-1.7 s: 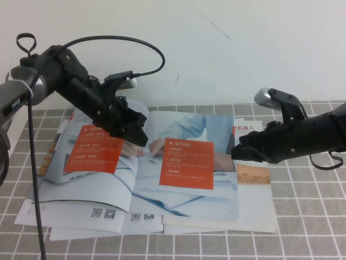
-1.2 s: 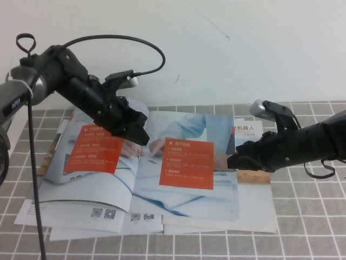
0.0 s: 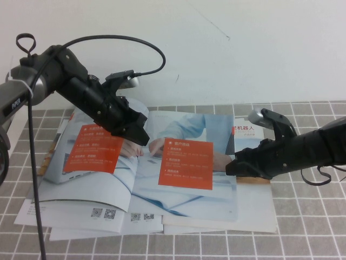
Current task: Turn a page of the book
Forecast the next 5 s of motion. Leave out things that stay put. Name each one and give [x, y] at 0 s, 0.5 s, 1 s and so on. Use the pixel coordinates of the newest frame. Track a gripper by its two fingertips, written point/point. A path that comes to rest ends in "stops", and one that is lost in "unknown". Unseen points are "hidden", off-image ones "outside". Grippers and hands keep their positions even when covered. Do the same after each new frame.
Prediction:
open illustrated book: [137, 166] [133, 165] [130, 165] stops
robot's left gripper: [145, 132]/[145, 132] [145, 132]/[145, 132] [145, 132]/[145, 132] [145, 131]/[145, 131] [156, 124]/[156, 124] [160, 87]/[160, 87] [175, 136]/[175, 136] [224, 180]/[224, 180] [211, 193]/[211, 193] [198, 171]/[198, 171] [181, 160]/[181, 160]
robot's right gripper: [229, 170]/[237, 171] [226, 168]/[234, 169] [220, 162]/[228, 163] [210, 140]/[217, 142] [205, 140]/[213, 141] [205, 140]/[213, 141] [205, 140]/[213, 141] [205, 140]/[212, 141] [203, 140]/[210, 141] [201, 139]/[208, 140] [233, 114]/[238, 111]

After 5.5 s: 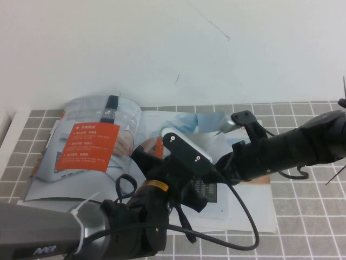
robot's left gripper: [183, 150]/[183, 150] [126, 129]/[126, 129] [70, 136]/[70, 136] [31, 159]/[32, 159] [48, 127]/[48, 127] [77, 148]/[77, 148] [92, 101]/[92, 101] [97, 110]/[97, 110] [25, 193]/[25, 193] outside [7, 249]/[7, 249]
robot's right gripper: [207, 175]/[207, 175] [212, 186]/[212, 186] [212, 186]/[212, 186] [203, 171]/[203, 171] [190, 142]/[190, 142] [189, 146]/[189, 146] [237, 87]/[237, 87] [338, 25]/[338, 25] outside outside outside

